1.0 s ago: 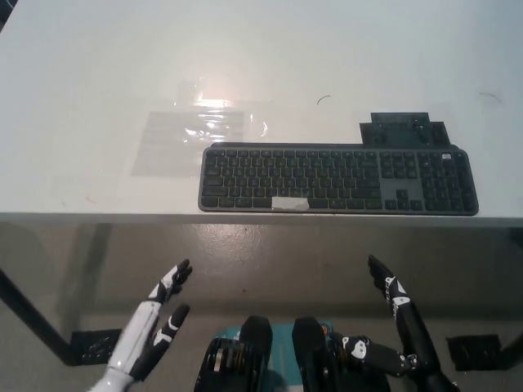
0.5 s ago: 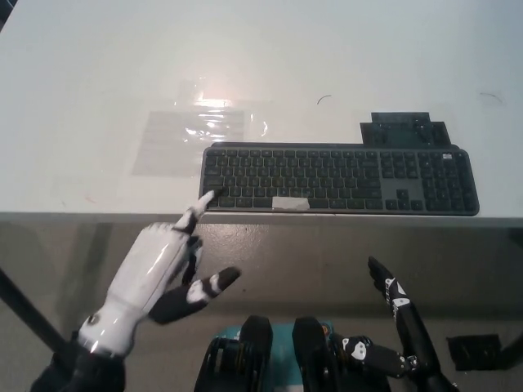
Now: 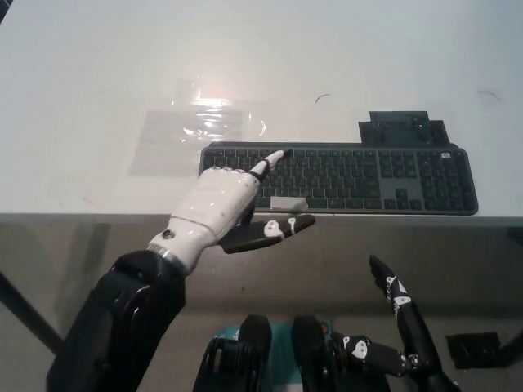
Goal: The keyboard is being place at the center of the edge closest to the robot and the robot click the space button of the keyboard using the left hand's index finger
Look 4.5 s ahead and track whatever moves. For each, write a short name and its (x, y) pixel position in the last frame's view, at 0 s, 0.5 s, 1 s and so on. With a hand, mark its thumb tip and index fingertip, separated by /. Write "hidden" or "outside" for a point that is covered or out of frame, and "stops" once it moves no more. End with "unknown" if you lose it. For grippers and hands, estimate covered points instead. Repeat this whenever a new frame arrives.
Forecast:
left robot hand: (313, 218)/(291, 152) (317, 214)/(288, 162) (321, 237)/(292, 191) (325, 233)/(296, 193) (334, 244)/(309, 199) (329, 292)/(316, 229) (294, 336)/(308, 249) (216, 330)/(231, 283) (175, 310)/(189, 281) (165, 308)/(179, 280)

